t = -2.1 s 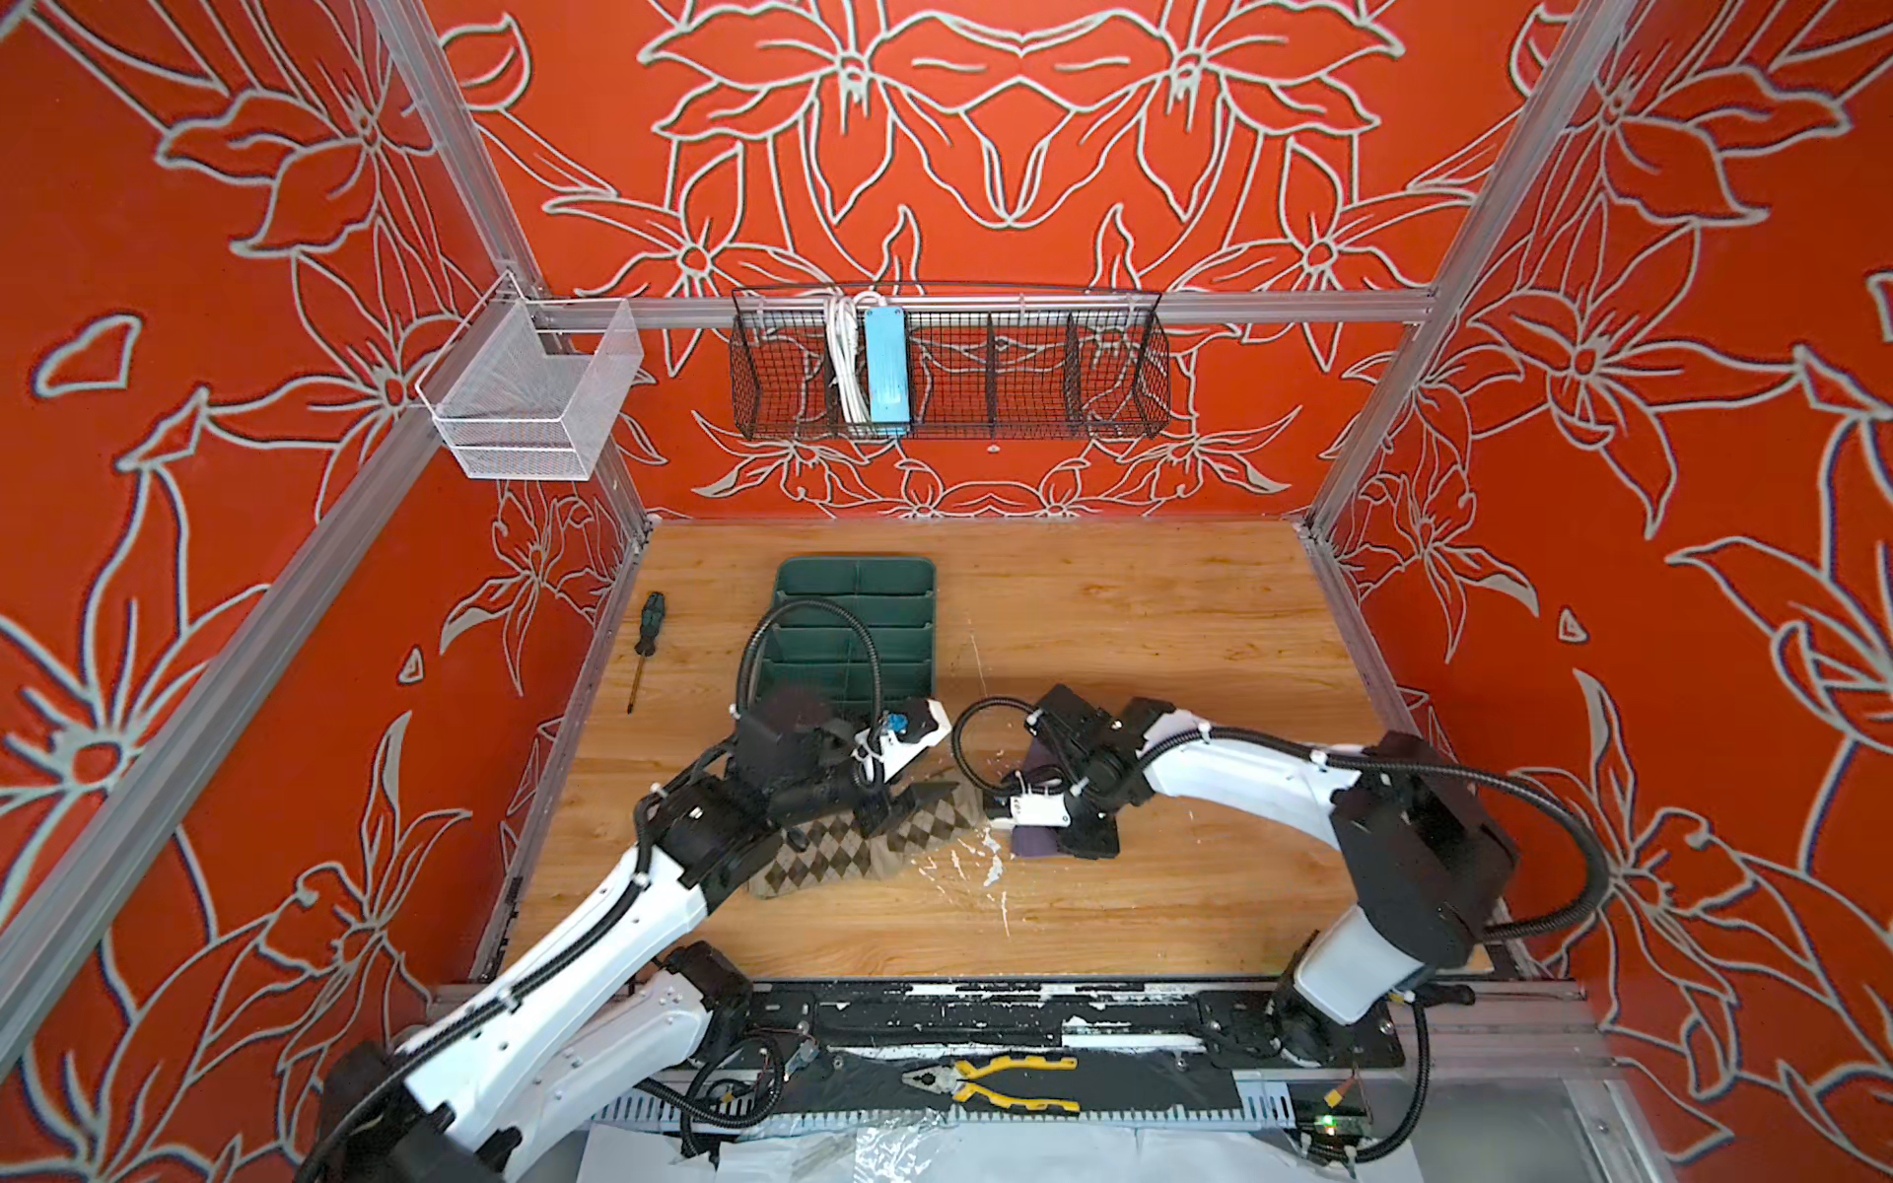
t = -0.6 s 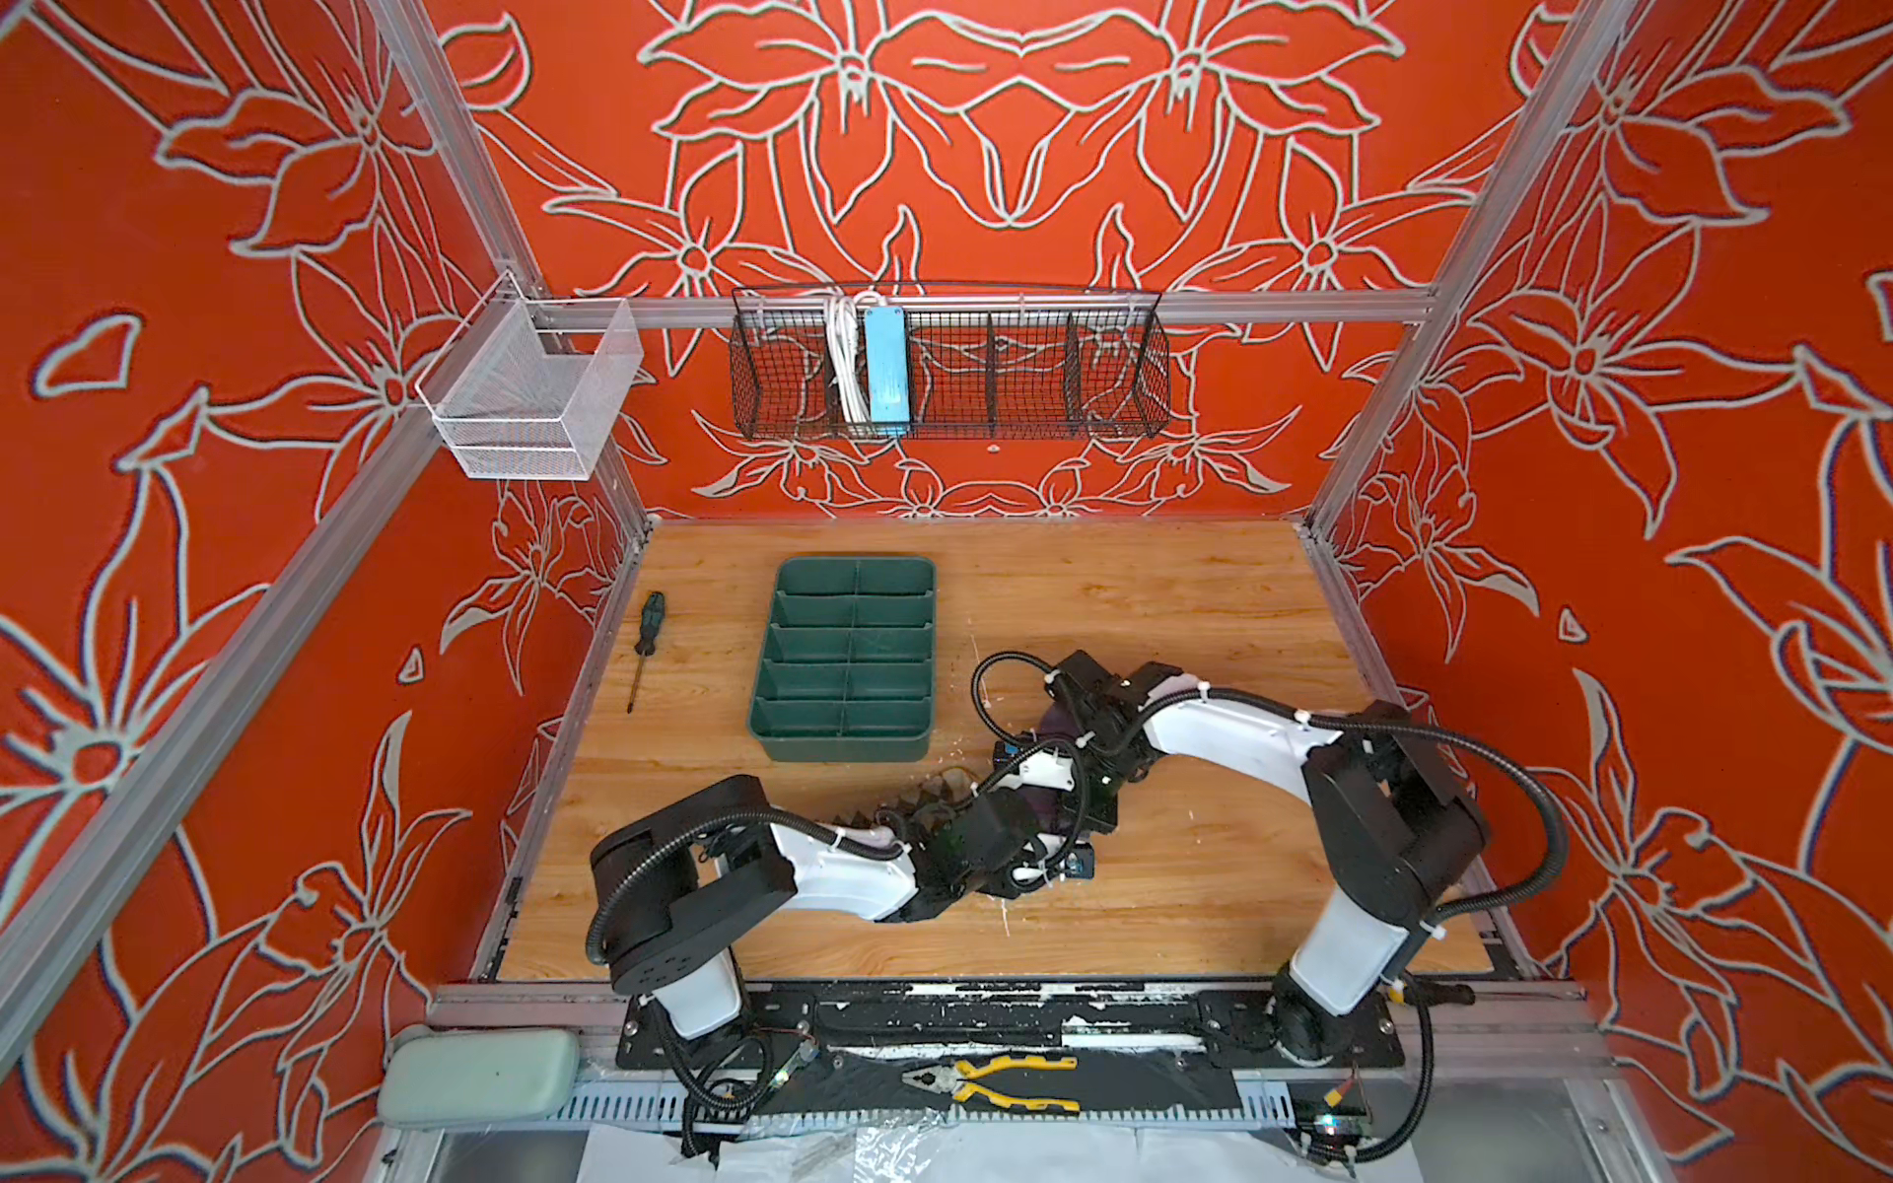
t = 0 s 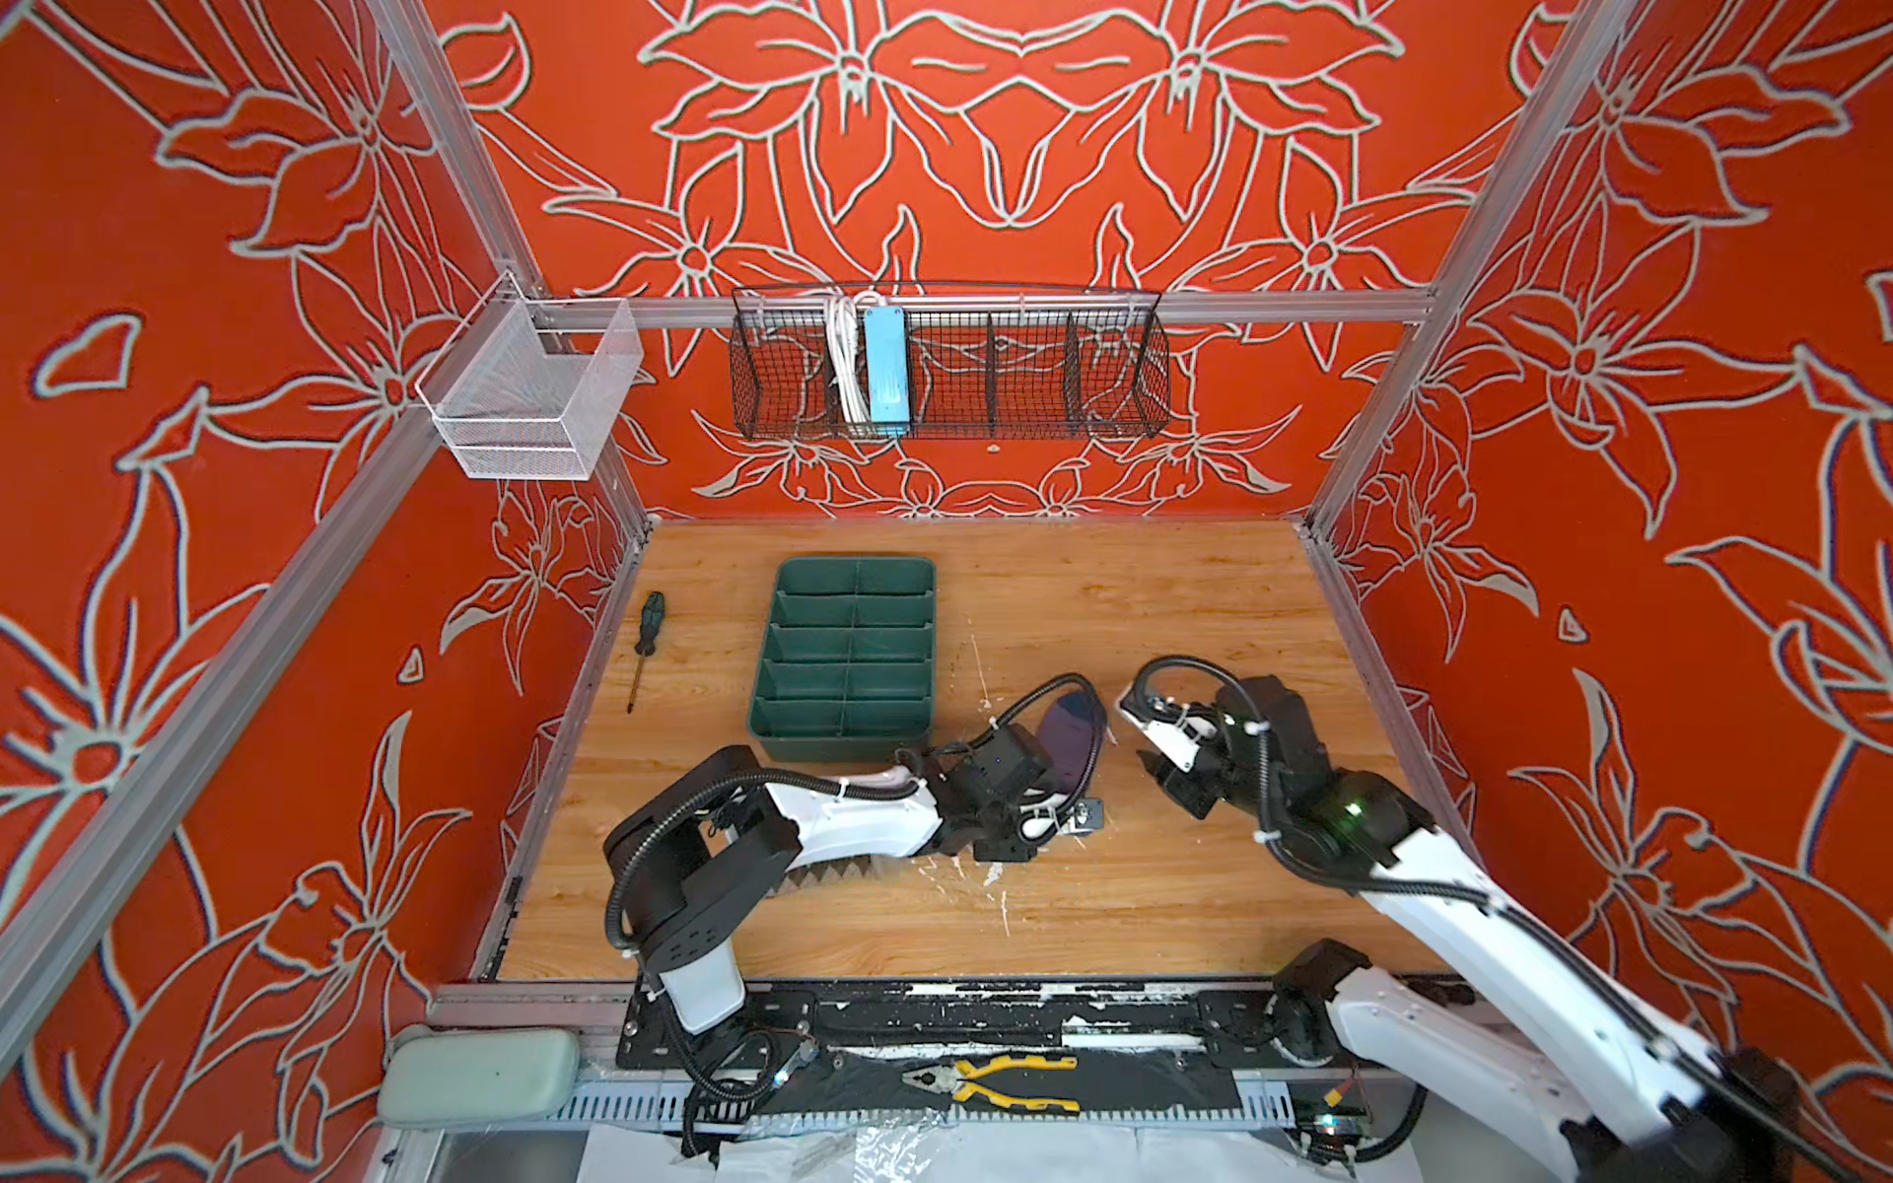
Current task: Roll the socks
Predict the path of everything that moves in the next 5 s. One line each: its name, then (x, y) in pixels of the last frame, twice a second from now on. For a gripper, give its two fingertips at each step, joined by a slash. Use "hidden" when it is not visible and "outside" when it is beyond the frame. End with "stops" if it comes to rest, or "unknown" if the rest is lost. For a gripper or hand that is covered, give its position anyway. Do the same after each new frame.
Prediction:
left gripper: (1050, 825)/(1044, 804) (1032, 822)/(1038, 804) (1034, 814)/(1044, 799) (1028, 808)/(1041, 793) (998, 802)/(1018, 782) (941, 796)/(973, 763) (1023, 858)/(1017, 831) (1048, 845)/(1037, 823) (1068, 834)/(1054, 816) (1062, 836)/(1056, 819) (1038, 842)/(1056, 831)
right gripper: (1154, 781)/(1139, 748) (1198, 804)/(1219, 736) (1096, 861)/(1101, 826) (1037, 836)/(1045, 807) (1041, 828)/(1047, 802) (1077, 834)/(1068, 810) (1083, 822)/(1065, 804) (1092, 817)/(1073, 801) (1110, 801)/(1090, 783) (1167, 749)/(1144, 711) (1214, 760)/(1189, 702)

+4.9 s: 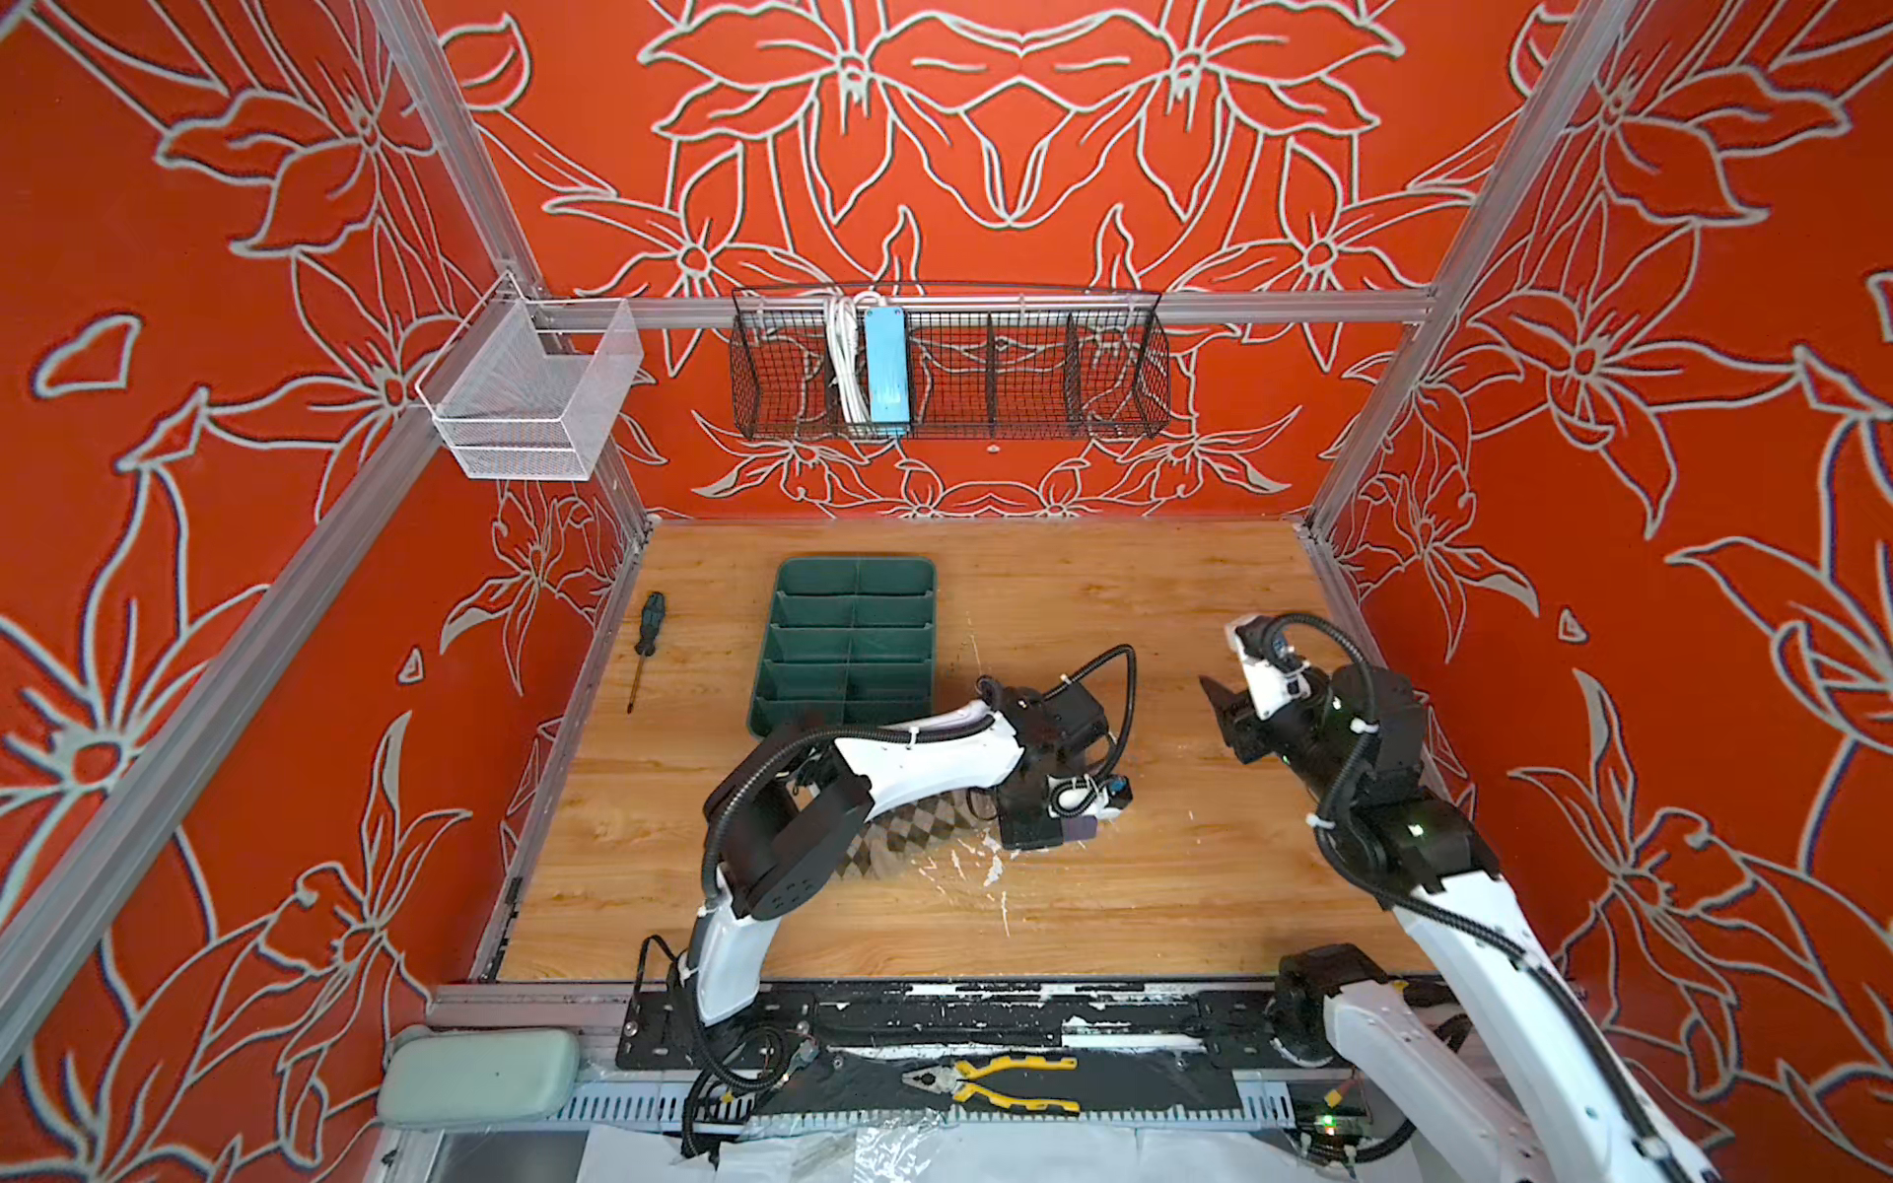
left gripper: (1038, 843)/(1056, 831) (1036, 839)/(1056, 829) (1023, 827)/(1045, 815) (994, 800)/(1019, 782) (964, 774)/(993, 749) (948, 810)/(978, 780) (993, 831)/(1005, 804) (1077, 831)/(1059, 813) (1071, 836)/(1058, 817) (1066, 842)/(1056, 821) (1041, 853)/(1058, 838)
right gripper: (1230, 742)/(1201, 680) (1148, 831)/(1139, 788) (1089, 870)/(1093, 838) (1075, 856)/(1075, 827) (1062, 843)/(1057, 816) (1077, 828)/(1065, 807) (1092, 818)/(1075, 801) (1103, 810)/(1083, 796) (1136, 774)/(1112, 750) (1168, 738)/(1142, 704) (1213, 723)/(1193, 657)

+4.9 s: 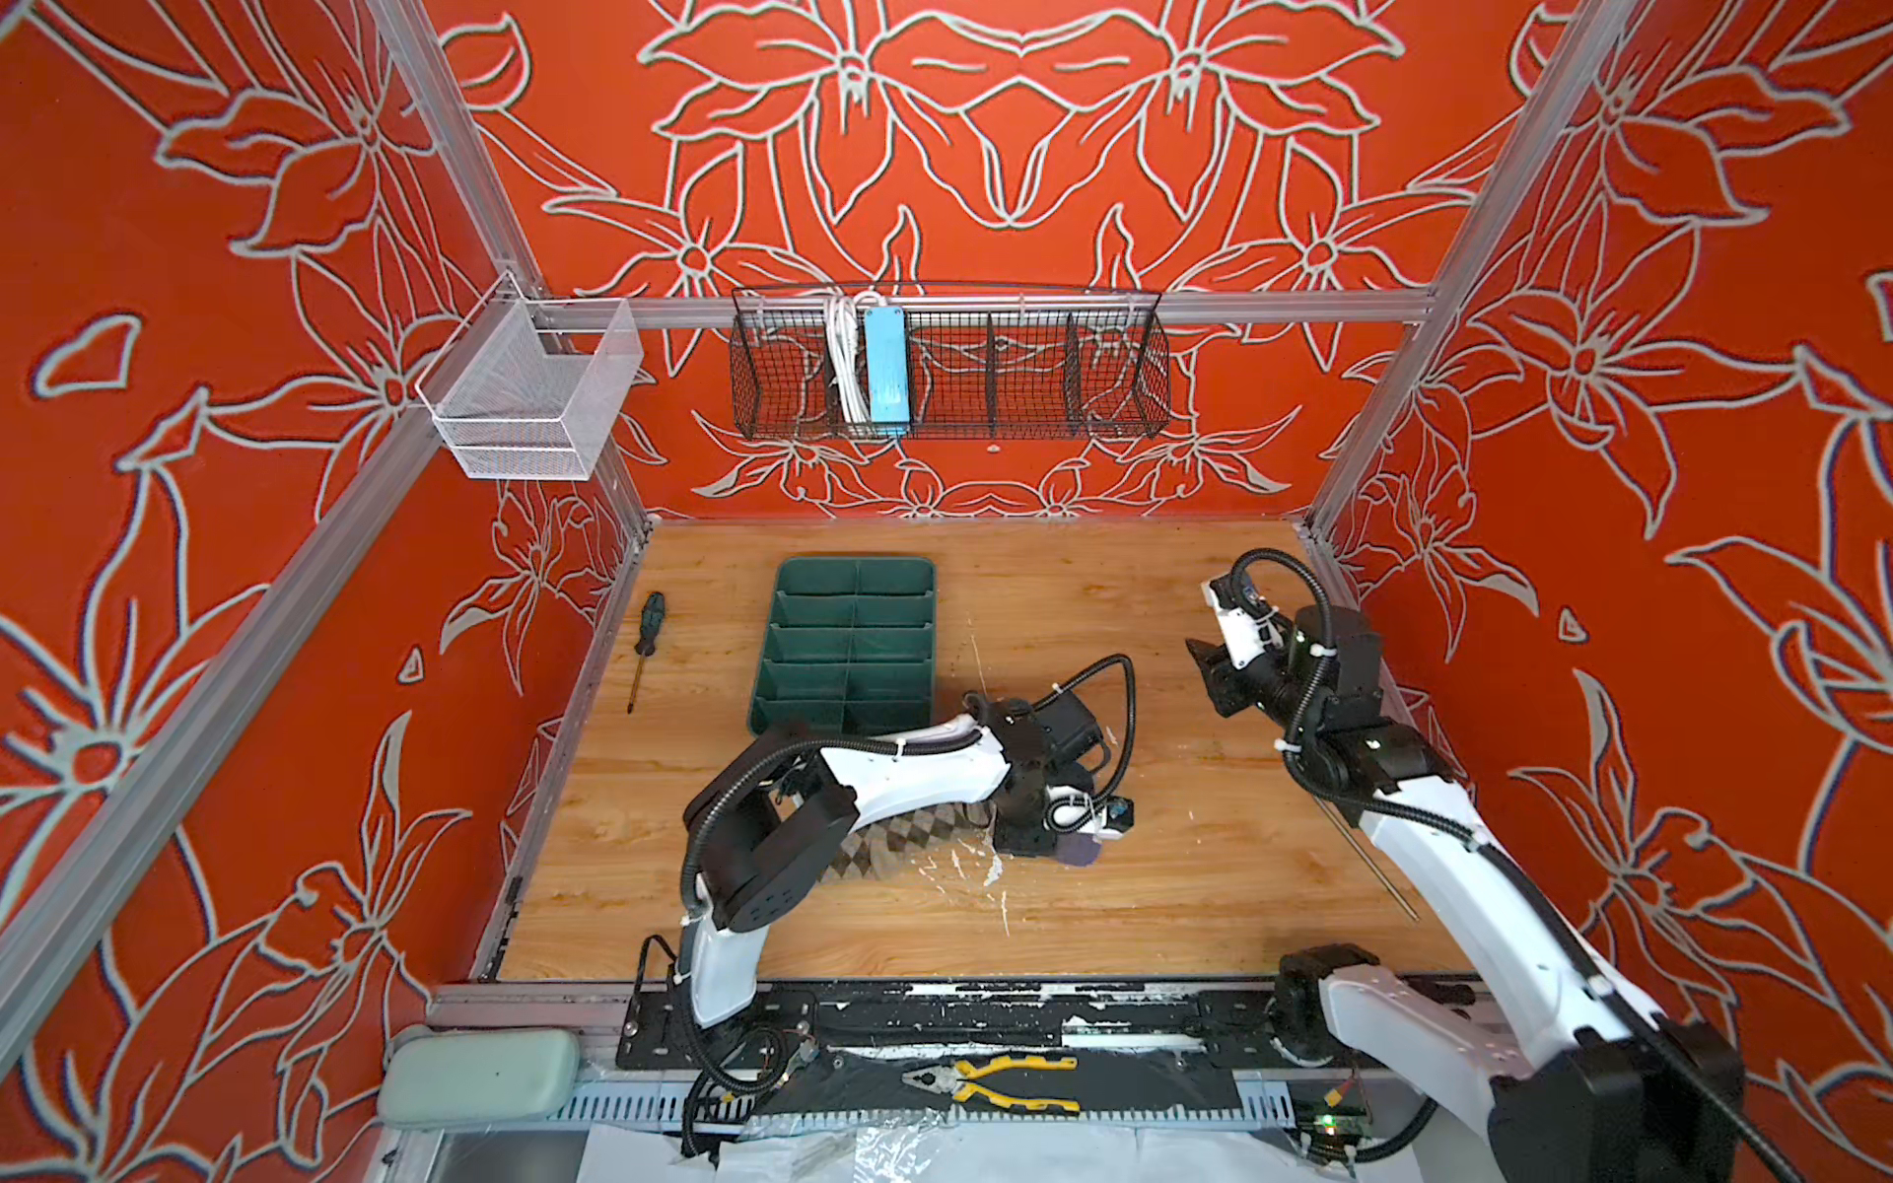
left gripper: (1041, 855)/(1056, 837) (1041, 846)/(1065, 840) (1056, 837)/(1077, 825) (1031, 809)/(1058, 792) (1006, 780)/(1040, 759) (926, 725)/(967, 686) (911, 819)/(967, 772) (1034, 861)/(1024, 831) (1064, 851)/(1040, 833) stops
right gripper: (1216, 704)/(1189, 639) (1201, 799)/(1207, 731) (1097, 872)/(1103, 840) (1087, 868)/(1090, 837) (1077, 863)/(1076, 833) (1071, 858)/(1065, 828) (1092, 849)/(1077, 828) (1101, 834)/(1084, 816) (1101, 829)/(1081, 811) (1119, 833)/(1103, 803) (1189, 754)/(1159, 707)

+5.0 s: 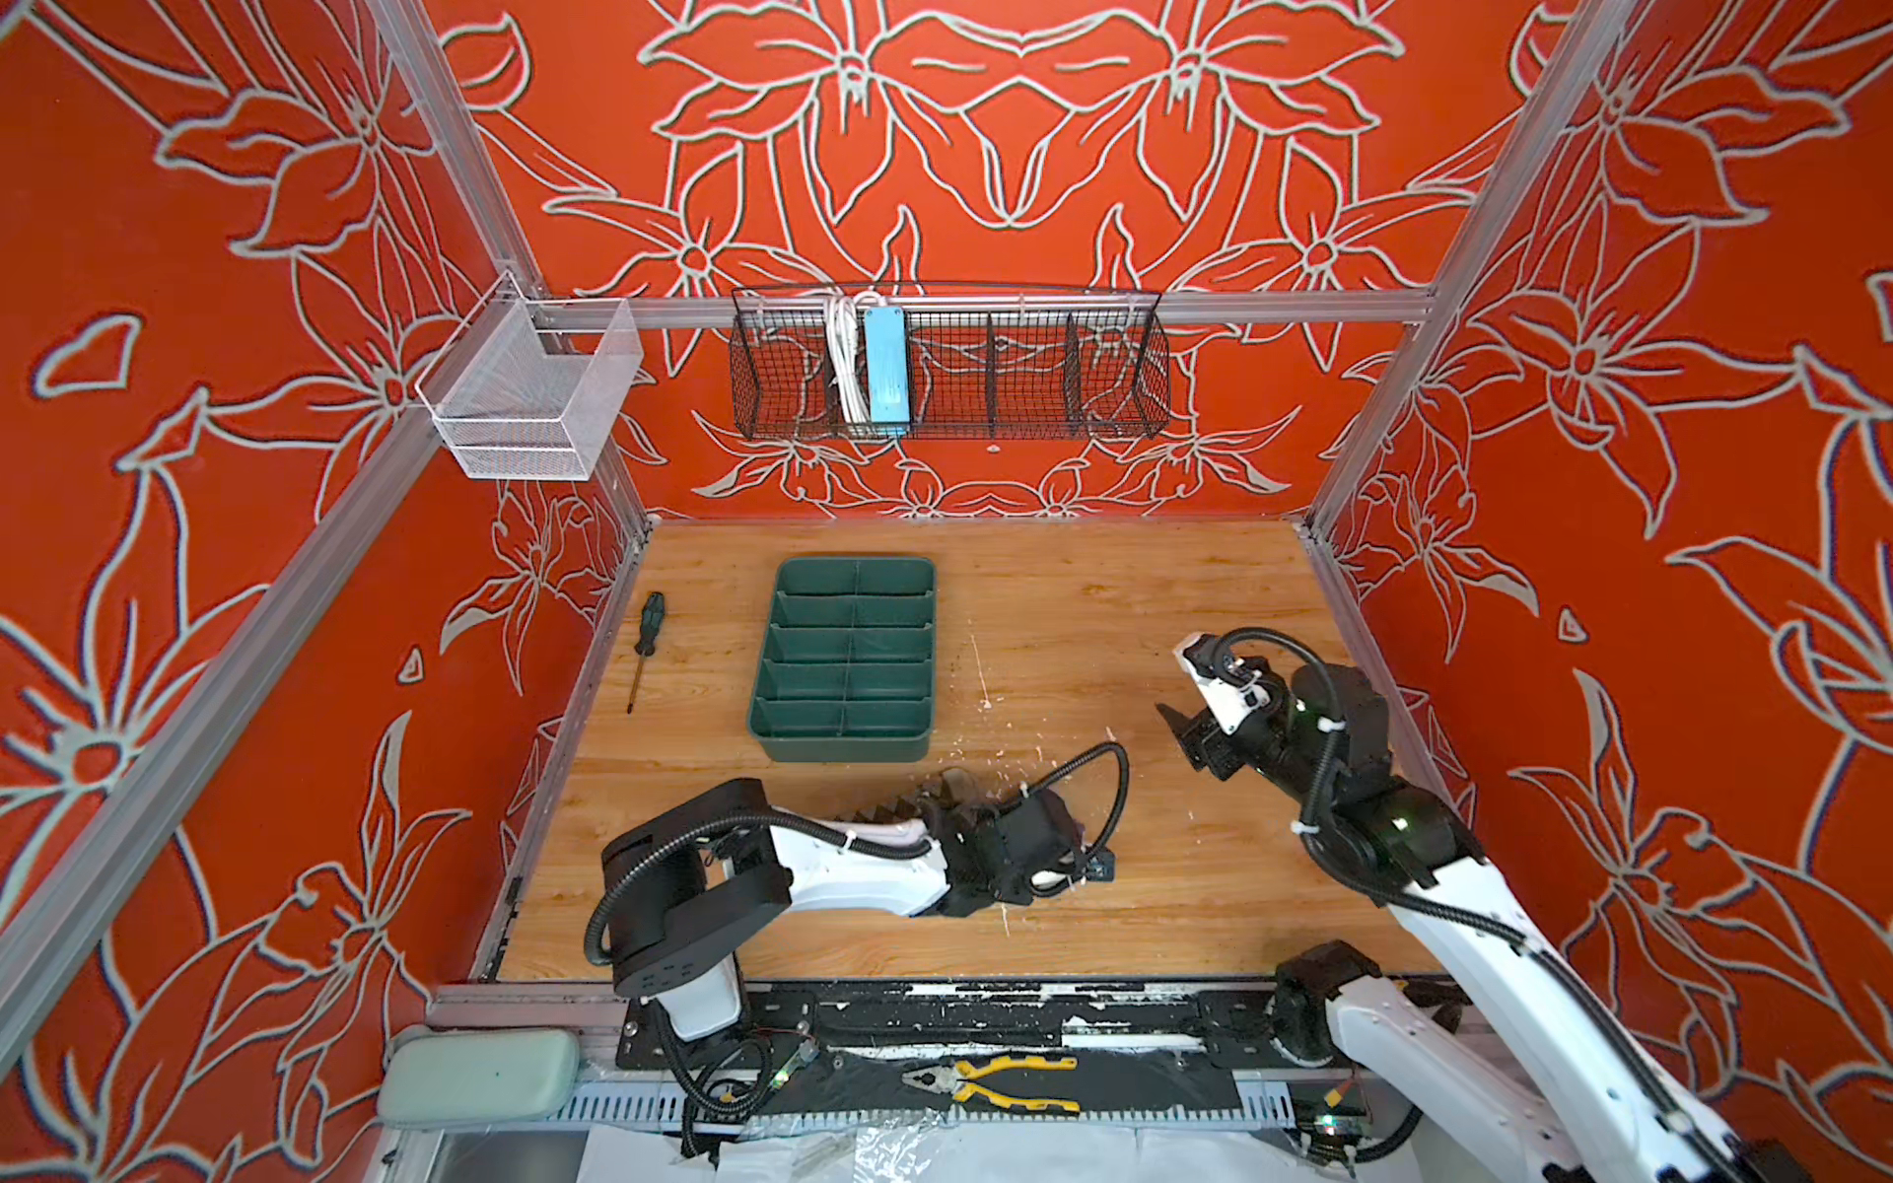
purple sock: hidden (1041, 819) (1038, 825) (1038, 825) (1042, 832) (1053, 849) (1063, 855) (1068, 851) (1071, 846) hidden hidden
left gripper: (1056, 843)/(1038, 828) (1021, 843)/(1035, 825) (1012, 834)/(1032, 819) (1007, 828)/(1028, 813) (991, 827)/(1018, 807) (950, 837)/(980, 812) (988, 850)/(996, 828) (1069, 860)/(1048, 841) (1077, 855)/(1056, 834) (1067, 868)/(1054, 846) (1056, 878)/(1053, 855)
right gripper: (1189, 754)/(1159, 707) (1159, 843)/(1162, 769) (1068, 881)/(1071, 846) (1042, 864)/(1047, 831) (1038, 863)/(1042, 832) (1070, 877)/(1064, 849) (1097, 878)/(1083, 854) (1111, 869)/(1093, 848) (1121, 864)/(1103, 843) (1151, 823)/(1126, 787) (1166, 805)/(1141, 759)

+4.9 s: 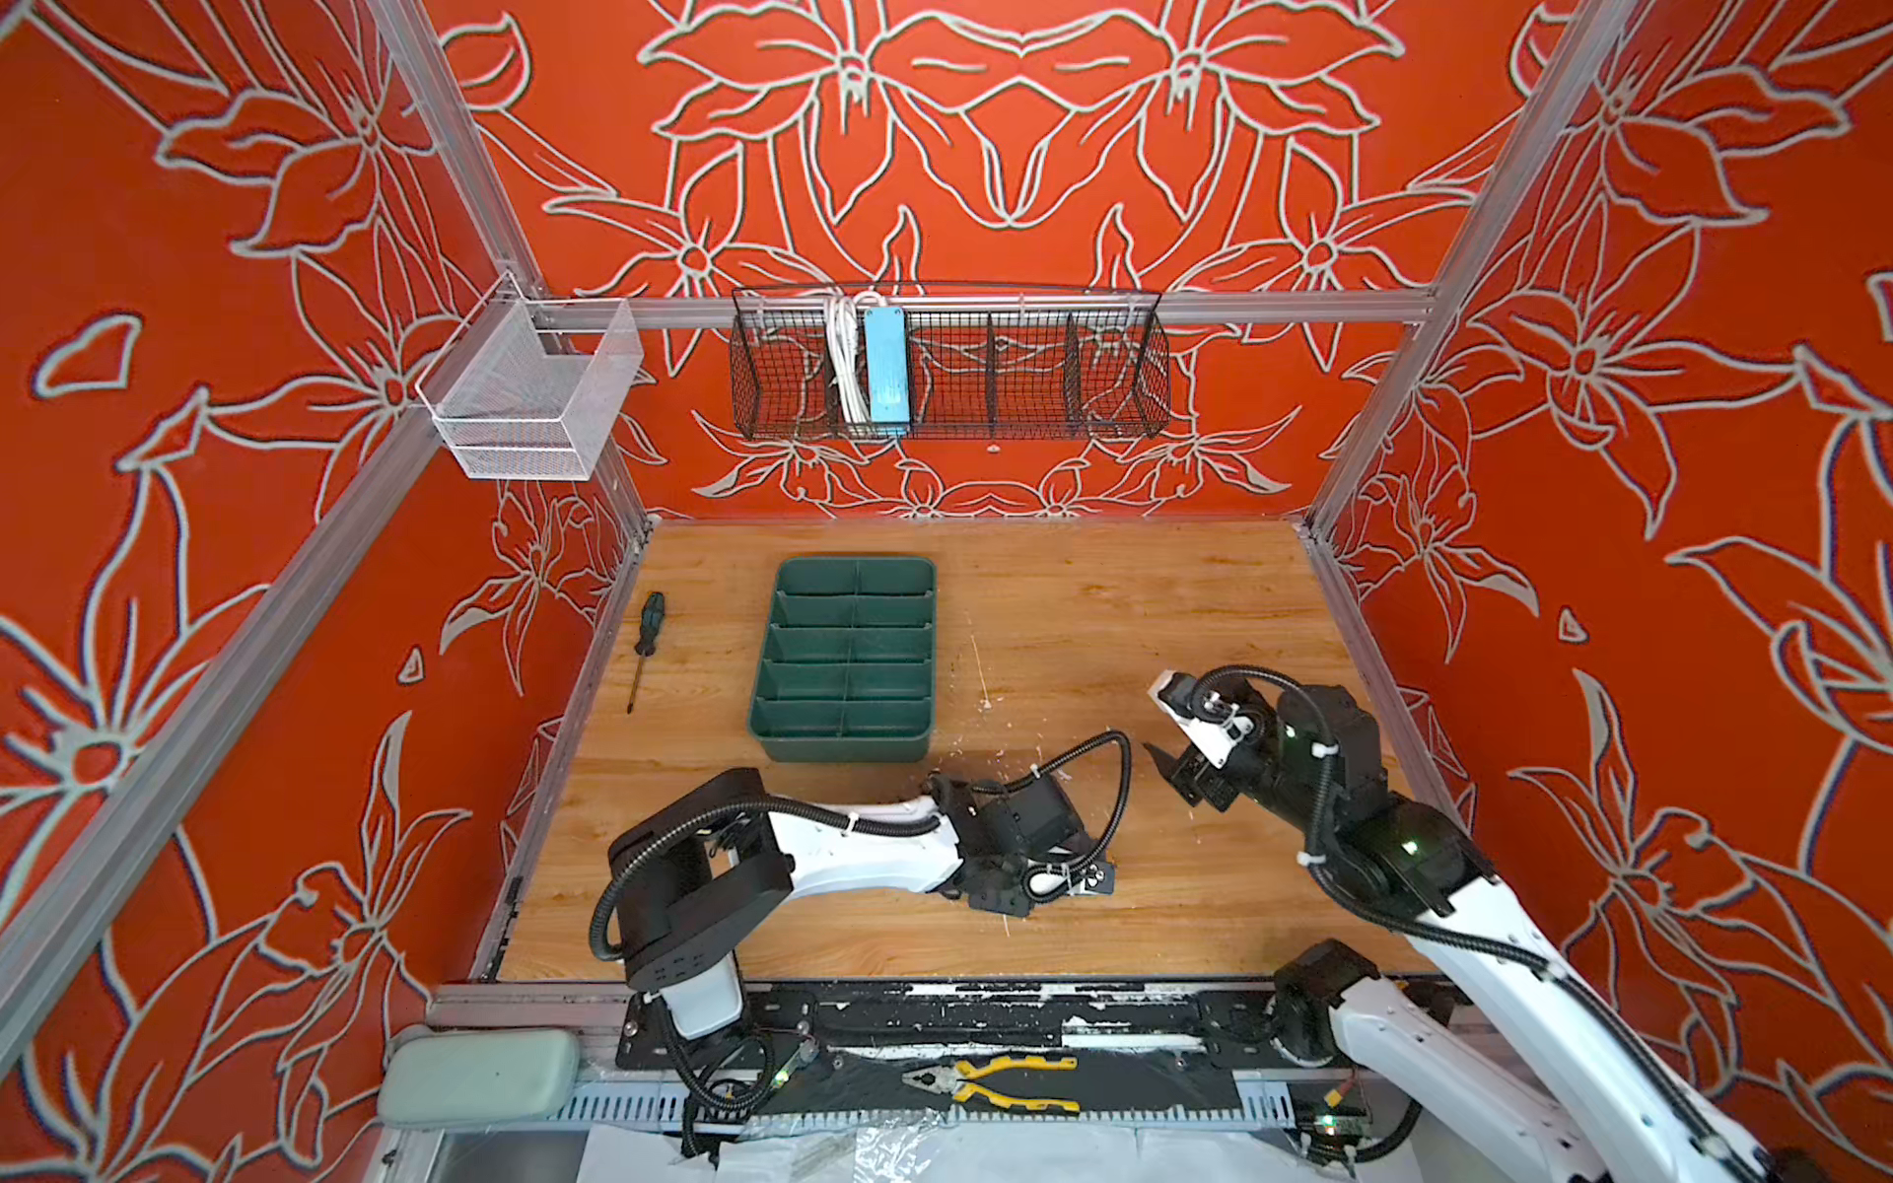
purple sock: hidden hidden (1080, 842) (1083, 831) (1085, 829) (1080, 833) (1077, 841) (1077, 843) (1061, 811) (1003, 698) hidden
left gripper: (1059, 878)/(1053, 855) (1042, 875)/(1053, 855) (1032, 869)/(1053, 850) (1032, 861)/(1053, 840) (1028, 856)/(1053, 838) (964, 837)/(1005, 800) (898, 830)/(948, 773) (878, 832)/(926, 772) (851, 819)/(894, 751) (806, 800)/(847, 710) (739, 737)/(831, 703)
right gripper: (1174, 790)/(1145, 742) (1134, 867)/(1128, 826) (1102, 900)/(1112, 863) (1085, 867)/(1097, 831) (1117, 867)/(1120, 829) (1123, 867)/(1114, 833) (1106, 856)/(1086, 833) (1094, 851)/(1070, 833) (1083, 822)/(1057, 804) (1026, 716)/(1001, 694) (943, 676)/(927, 652)

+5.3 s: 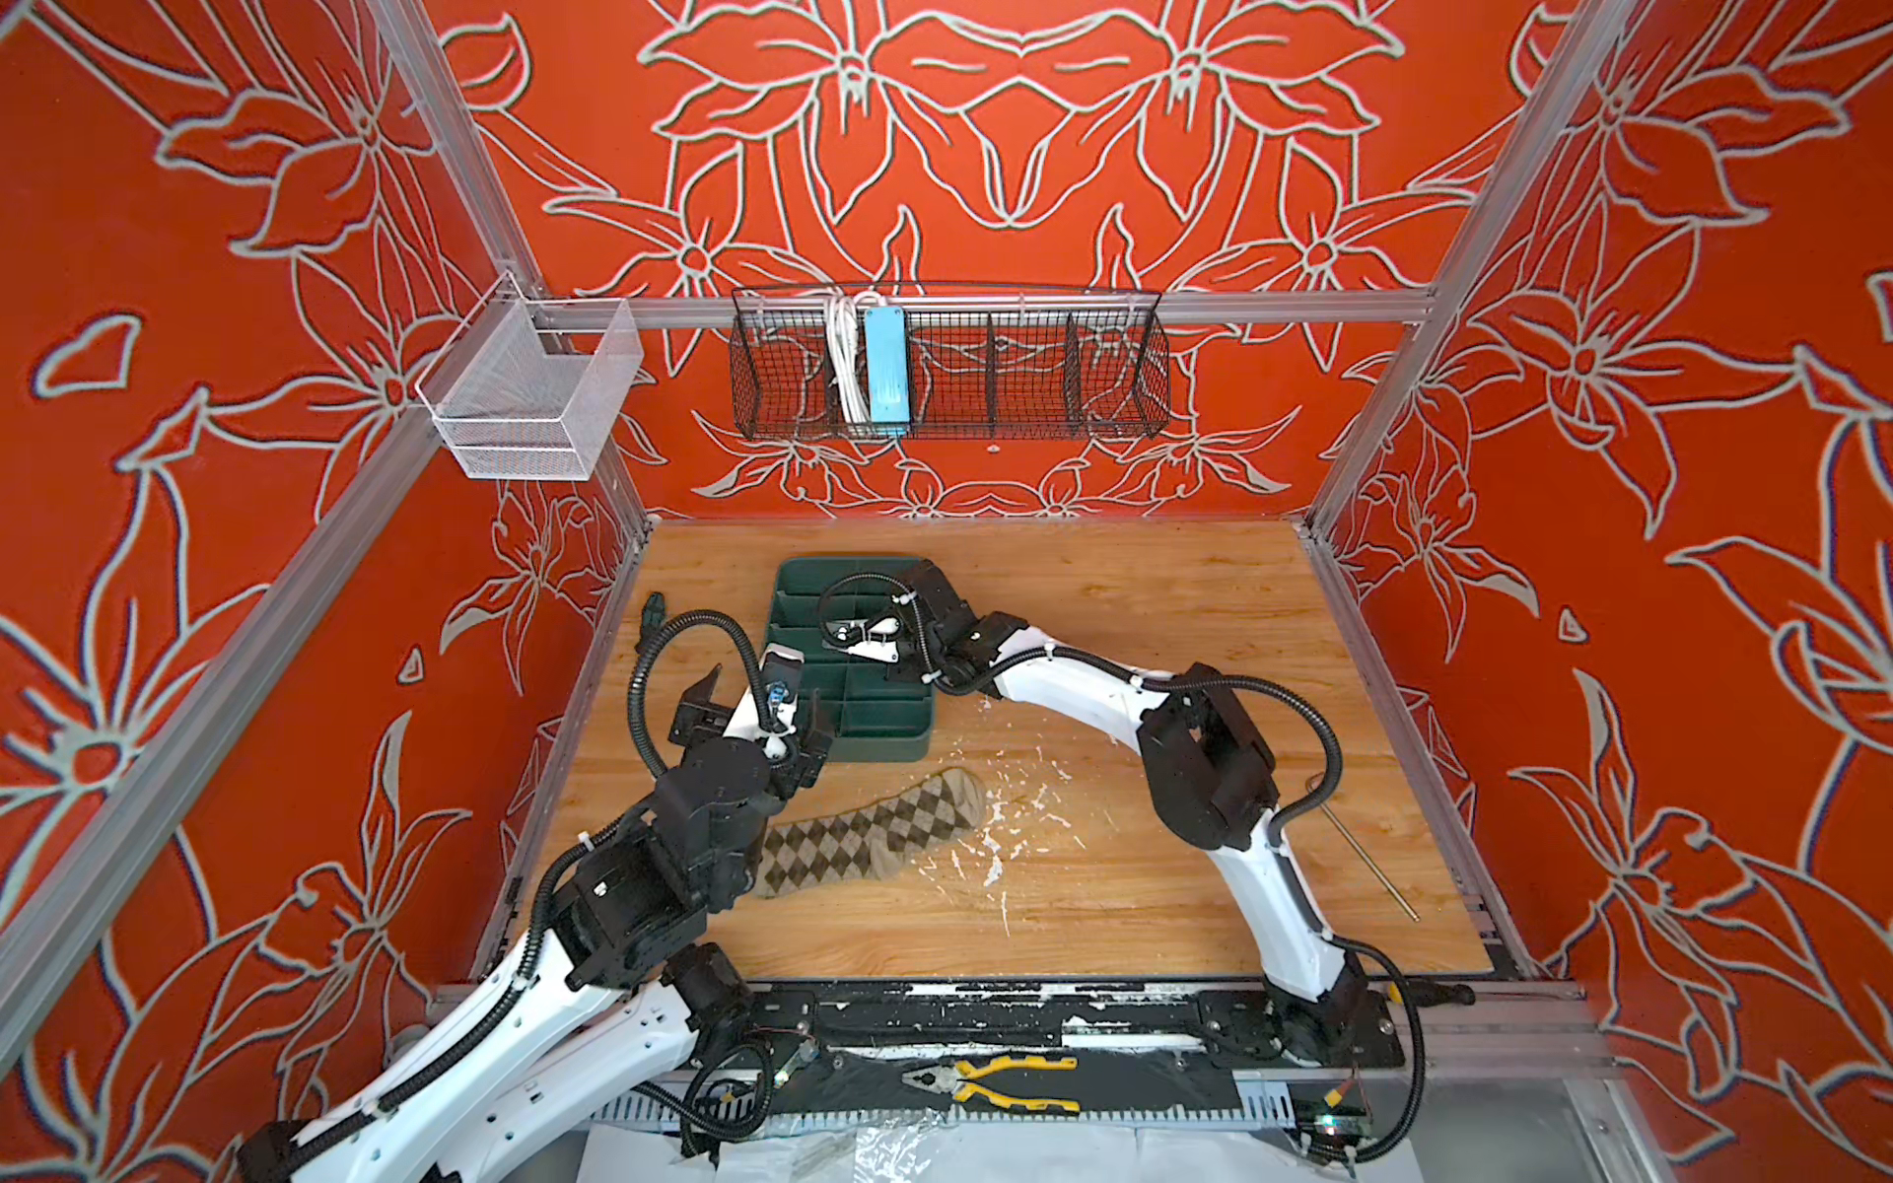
green divided tray: (846, 657) (918, 652) (985, 655) stops
left gripper: (695, 689)/(828, 707) (707, 677)/(831, 702) (728, 674)/(843, 707) (746, 669)/(857, 709) (762, 668)/(867, 710) (766, 668)/(870, 710) (768, 667)/(870, 708) (769, 664)/(871, 703) (783, 681)/(875, 700) (853, 771)/(890, 708) (888, 759)/(891, 703)
right gripper: (893, 674)/(884, 651) (966, 670)/(957, 646) (1035, 667)/(1026, 643) (1033, 675)/(1024, 651) (1032, 676)/(1023, 652) (1038, 673)/(1025, 649) (1043, 671)/(1028, 646) (1049, 645)/(1031, 621) (1070, 622)/(1043, 595) (1140, 685)/(1098, 627) (1111, 724)/(1090, 680)

